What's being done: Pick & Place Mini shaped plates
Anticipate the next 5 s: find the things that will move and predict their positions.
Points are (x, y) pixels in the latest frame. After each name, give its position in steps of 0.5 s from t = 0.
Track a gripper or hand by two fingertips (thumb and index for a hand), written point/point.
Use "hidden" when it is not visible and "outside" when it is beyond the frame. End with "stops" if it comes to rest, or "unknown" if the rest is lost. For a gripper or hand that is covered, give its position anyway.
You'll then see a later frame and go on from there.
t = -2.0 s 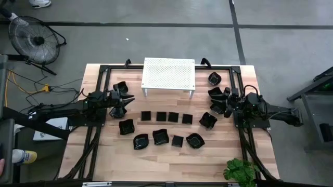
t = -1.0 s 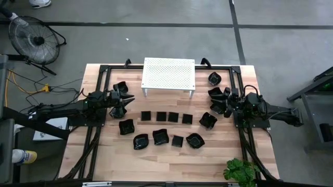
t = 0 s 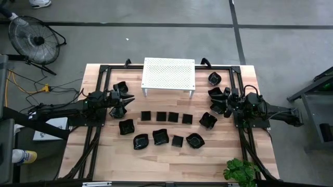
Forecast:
human hand on the right: outside outside outside outside outside outside outside (241, 186)/(257, 185) (233, 186)/(247, 183) stops
robot's right gripper: (210, 100)/(210, 97) (210, 100)/(210, 97) (211, 100)/(211, 96) (217, 87)/(218, 84) (214, 71)/(217, 68) (217, 62)/(221, 62) (215, 60)/(220, 60) (214, 66)/(222, 66) (214, 80)/(222, 80) (214, 86)/(222, 88) (218, 82)/(225, 86)

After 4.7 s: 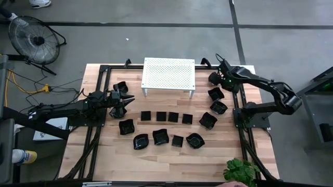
black mini leaf-shaped plate: (215, 78) (215, 78) (214, 78) (215, 78) (215, 78) (214, 79) (213, 79) (212, 79) (213, 78) (214, 80) (207, 83)
robot's right gripper: (215, 84)/(223, 88) (216, 82)/(223, 85) (214, 82)/(221, 85) (216, 82)/(221, 85) (217, 82)/(221, 84) (216, 83)/(219, 84) (217, 83)/(218, 83) (216, 83)/(216, 83) (218, 80)/(218, 80) (221, 81)/(221, 81) (212, 86)/(212, 86)

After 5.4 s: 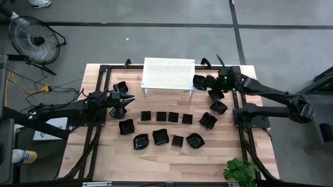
black mini leaf-shaped plate: (200, 83) (191, 77) (184, 72) stops
robot's right gripper: (205, 84)/(205, 84) (195, 76)/(195, 76) (189, 74)/(189, 74) (188, 74)/(189, 74) (188, 72)/(191, 73) (192, 82)/(197, 82) (192, 104)/(193, 101) (197, 111)/(198, 106) (207, 106)/(211, 104) (210, 101)/(214, 100) (209, 99)/(213, 97)

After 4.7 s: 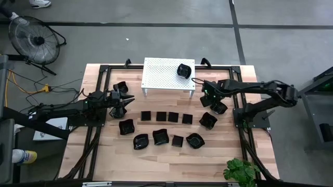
black mini wavy square plate: (216, 94) (216, 94) (216, 94) (216, 94) (216, 94) (217, 94) (218, 93) (219, 85) (210, 75) hidden hidden
robot's right gripper: (210, 100)/(214, 98) (209, 98)/(213, 96) (210, 98)/(212, 97) (211, 98)/(212, 97) (211, 99)/(212, 98) (212, 99)/(212, 99) (215, 97)/(215, 97) (214, 86)/(214, 86) (206, 76)/(206, 76) (187, 74)/(187, 74) (173, 73)/(173, 73)

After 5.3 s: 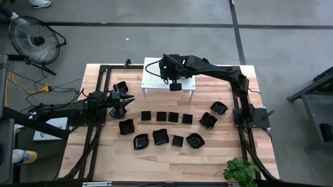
robot's right gripper: (169, 74)/(169, 74) (169, 75)/(169, 75) (169, 74)/(169, 74) (169, 74)/(169, 74) (168, 76)/(169, 72) (182, 80)/(184, 75) (187, 88)/(189, 83) (195, 100)/(197, 96) (212, 112)/(215, 109) (214, 108)/(215, 104) (216, 108)/(215, 104)

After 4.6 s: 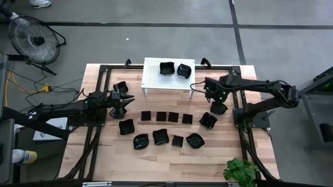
black mini leaf-shaped plate: (219, 108) (219, 108) (219, 108) (219, 108) (221, 109) (220, 108) (219, 106) (213, 99) (204, 88) (196, 77) (185, 69)
human hand on the right: outside outside outside outside outside outside outside outside outside (217, 186)/(234, 183) (214, 180)/(223, 169)
robot's right gripper: (214, 106)/(215, 102) (216, 108)/(215, 104) (215, 106)/(213, 102) (215, 107)/(213, 104) (216, 107)/(214, 104) (215, 106)/(215, 106) (216, 103)/(216, 103) (214, 93)/(214, 93) (205, 79)/(205, 79) (197, 69)/(197, 69) (188, 61)/(188, 61)

